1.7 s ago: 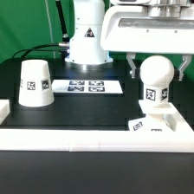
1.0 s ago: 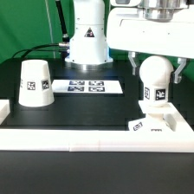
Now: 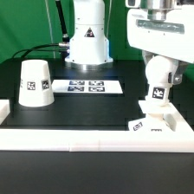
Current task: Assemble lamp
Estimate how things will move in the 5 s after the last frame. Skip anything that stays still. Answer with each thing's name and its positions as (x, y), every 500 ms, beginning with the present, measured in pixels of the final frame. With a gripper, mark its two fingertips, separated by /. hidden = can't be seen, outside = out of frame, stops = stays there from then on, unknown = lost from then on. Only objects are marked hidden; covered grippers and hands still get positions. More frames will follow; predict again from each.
gripper: (153, 75)/(172, 82) (147, 75)/(180, 82) (144, 77)/(182, 80) (142, 79)/(180, 78) (144, 81)/(175, 76) (149, 82)/(170, 75) (153, 83)/(163, 74) (153, 82)/(162, 75) (149, 81)/(167, 76) (144, 79)/(173, 78) (143, 78)/(175, 80)

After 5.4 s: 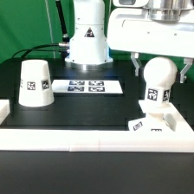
gripper: (144, 77)/(176, 81) (147, 76)/(174, 82) (151, 75)/(174, 83) (148, 75)/(179, 82) (143, 78)/(182, 80) (141, 80)/(179, 78) (143, 81)/(172, 76) (151, 83)/(167, 75) (155, 83)/(162, 75) (154, 82)/(161, 76) (149, 81)/(167, 76)

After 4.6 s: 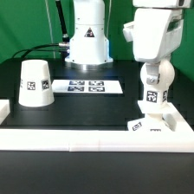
gripper: (154, 82)/(161, 76) (148, 81)/(168, 77) (143, 79)/(173, 78) (142, 76)/(175, 80) (145, 75)/(173, 82) (142, 75)/(176, 82) (140, 77)/(179, 81) (139, 78)/(178, 79) (142, 81)/(174, 77) (150, 82)/(170, 76) (160, 84)/(164, 75)

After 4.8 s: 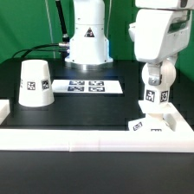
white lamp bulb: (158, 83) (158, 83) (157, 83) (158, 83) (158, 83) (156, 81) (154, 80) (151, 81) (150, 81) stops
white lamp base: (153, 122) (153, 122) (153, 122) (153, 122) (152, 122) (149, 120) (147, 119) (147, 120) stops
gripper: (156, 83)/(167, 75) (160, 84)/(157, 76) (158, 84)/(156, 76) (152, 83)/(160, 77) (147, 81)/(168, 78) (141, 78)/(170, 78) (139, 77)/(170, 78) (135, 70)/(171, 71) (127, 67)/(162, 69) (116, 68)/(151, 70) (87, 62)/(121, 64)

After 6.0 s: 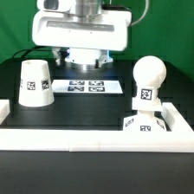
white conical lampshade: (36, 84) (36, 84) (36, 84) (36, 84) (36, 84) (36, 84) (36, 84) (38, 81) (40, 80) (60, 62) (75, 48)
gripper: (66, 65)/(97, 67) (50, 65)/(81, 67) (49, 65)/(79, 66) (41, 58)/(71, 58) (36, 63)/(65, 63) (35, 71)/(63, 71) (41, 72)/(60, 72) (50, 72)/(52, 72) (53, 70)/(55, 70) (72, 53)/(74, 53) (90, 37)/(92, 37)

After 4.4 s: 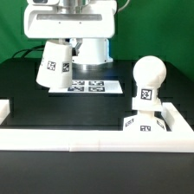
white conical lampshade: (56, 65) (74, 48) (77, 48) (100, 35) (117, 26) (125, 24) (133, 25) (143, 27) (152, 30) (155, 38) (154, 52)
gripper: (68, 56)/(70, 56) (88, 39)/(90, 39) (89, 38)/(92, 38) (113, 27)/(116, 27) (138, 12)/(140, 12) (137, 14)/(140, 14) (162, 8)/(165, 8) (175, 15)/(177, 14) (175, 18)/(178, 18) (174, 25)/(177, 25) (173, 41)/(175, 41)

